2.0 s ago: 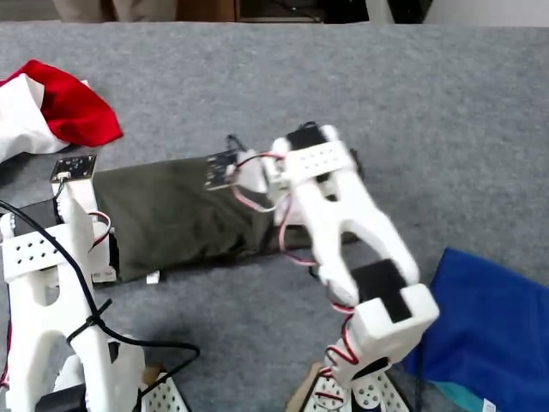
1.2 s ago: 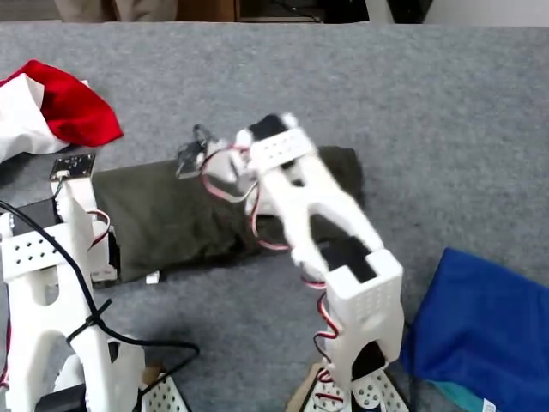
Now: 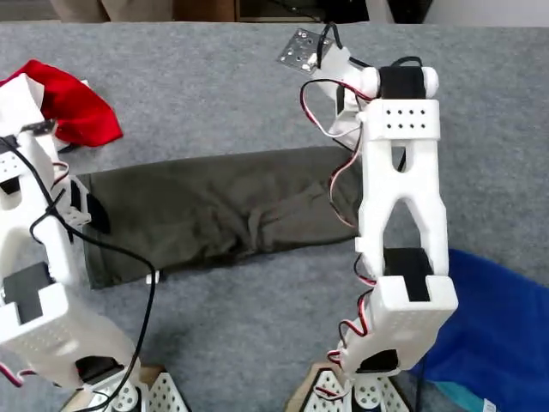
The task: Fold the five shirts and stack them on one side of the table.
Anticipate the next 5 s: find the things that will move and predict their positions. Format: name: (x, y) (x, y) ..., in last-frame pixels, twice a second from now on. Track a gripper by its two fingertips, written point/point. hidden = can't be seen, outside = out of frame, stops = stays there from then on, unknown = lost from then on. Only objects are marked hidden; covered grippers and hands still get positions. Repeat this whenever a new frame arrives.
olive green shirt: (223, 213) (223, 213) (223, 213) (209, 208) (225, 206) (250, 205) (263, 205) (268, 204) stops
left gripper: (108, 230)/(81, 239) (107, 233)/(90, 239) (107, 235)/(99, 239) (85, 206)/(79, 209) (138, 186)/(132, 187) (221, 185)/(215, 184) (276, 193)/(270, 191) (303, 199)/(297, 198) (315, 204)/(302, 200) (276, 165)/(258, 161) (192, 151)/(177, 151)
right gripper: (348, 161)/(353, 154) (348, 161)/(353, 154) (348, 161)/(353, 154) (408, 148)/(413, 141) (469, 143)/(475, 137) (494, 143)/(499, 137) (496, 142)/(501, 136) (496, 142)/(501, 136) (496, 142)/(501, 136) (467, 141)/(472, 135) (353, 161)/(357, 154)

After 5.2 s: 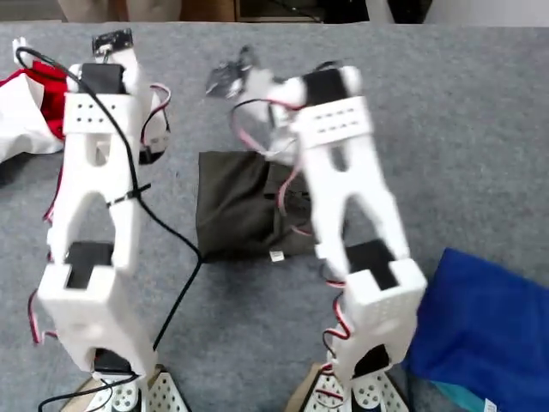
olive green shirt: (268, 204) (268, 204) (269, 204) (269, 204) (269, 204) (271, 203) (278, 199) stops
left gripper: (155, 160)/(142, 161) (143, 205)/(132, 207) (133, 221)/(122, 223) (130, 222)/(119, 224) (130, 222)/(119, 224) (130, 222)/(119, 224) (130, 222)/(119, 224) (130, 222)/(119, 224) (130, 224)/(119, 226) (131, 233)/(121, 234) (160, 237)/(150, 238)
right gripper: (289, 174)/(293, 167) (260, 197)/(264, 190) (278, 198)/(282, 192) (289, 189)/(293, 182) (281, 186)/(284, 179) (272, 192)/(276, 186) (312, 162)/(315, 156) (337, 150)/(340, 143) (312, 159)/(315, 153) (297, 184)/(301, 177) (300, 183)/(304, 177)

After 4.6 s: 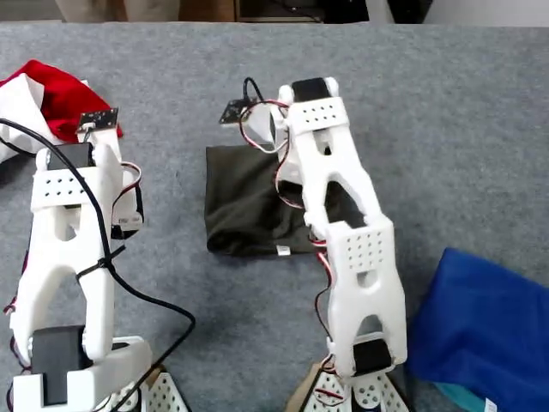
left gripper: (131, 234)/(121, 236) (168, 238)/(157, 238) (204, 242)/(194, 241) (240, 245)/(230, 243) (251, 254)/(242, 251) (244, 241)/(234, 238) (233, 221)/(223, 219) (226, 206)/(218, 205) (220, 192)/(212, 191) (226, 208)/(218, 206) (233, 227)/(224, 225)
right gripper: (294, 189)/(298, 182) (302, 182)/(306, 175) (310, 175)/(314, 169) (317, 168)/(323, 162) (319, 165)/(324, 159) (325, 150)/(330, 144) (332, 165)/(337, 159) (339, 205)/(345, 199) (347, 244)/(352, 238) (339, 219)/(344, 213) (329, 185)/(334, 179)

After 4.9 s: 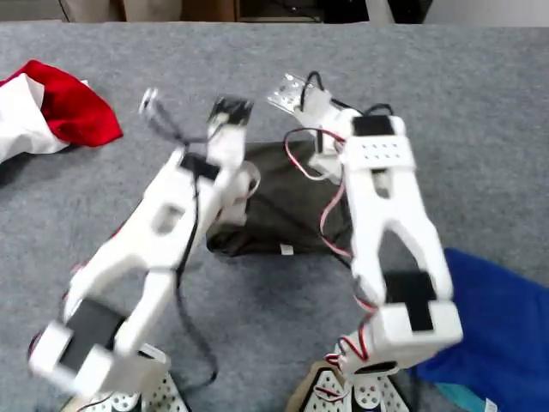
olive green shirt: (277, 197) (277, 199) (278, 200) (278, 201) (278, 201) (278, 201) (278, 201) (278, 201) (282, 202) (321, 202) (392, 228)
left gripper: (233, 227)/(225, 225) (229, 229)/(221, 228) (225, 232)/(217, 231) (221, 235)/(213, 233) (152, 221)/(143, 221) (109, 224)/(100, 226) (103, 226)/(95, 227) stops
right gripper: (329, 186)/(335, 180) (328, 179)/(333, 173) (327, 172)/(332, 167) (325, 165)/(330, 160) (337, 213)/(343, 209) (323, 226)/(340, 224) (308, 225)/(322, 224) (294, 222)/(302, 223) (302, 217)/(309, 218) (349, 202)/(356, 203) outside

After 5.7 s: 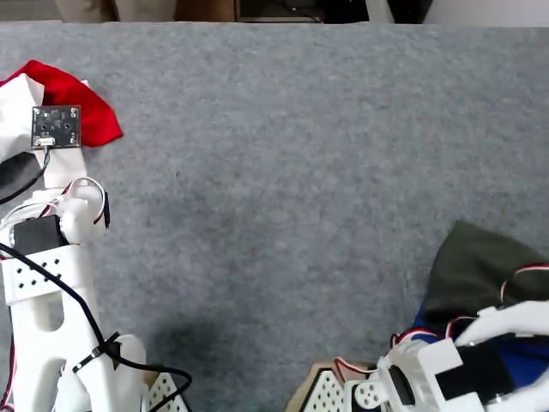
olive green shirt: (499, 290) (500, 297) (501, 301) stops
right gripper: outside outside outside outside (442, 228)/(449, 231) (439, 231)/(446, 233) (434, 238)/(441, 240) (425, 259)/(432, 262) (420, 264)/(427, 266) stops

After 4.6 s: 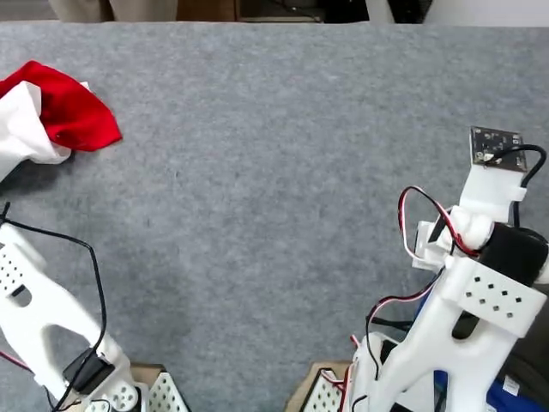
red shirt: (61, 107) (61, 107) (61, 107) (60, 108) (59, 109) (57, 110) (51, 129) (50, 133) (50, 133) (39, 115) (154, 107)
white shirt: (23, 132) (23, 132) (23, 132) (28, 141) (33, 152) (33, 152) (41, 180) (43, 187) (43, 187) (45, 177) hidden
right gripper: (420, 264)/(427, 266) (420, 264)/(427, 266) (416, 268)/(423, 270) (415, 269)/(422, 271) (415, 269)/(422, 271) (415, 269)/(422, 271) (399, 257)/(406, 258) (392, 253)/(399, 254) (390, 252)/(397, 253) (388, 256)/(395, 257) (414, 254)/(421, 256)

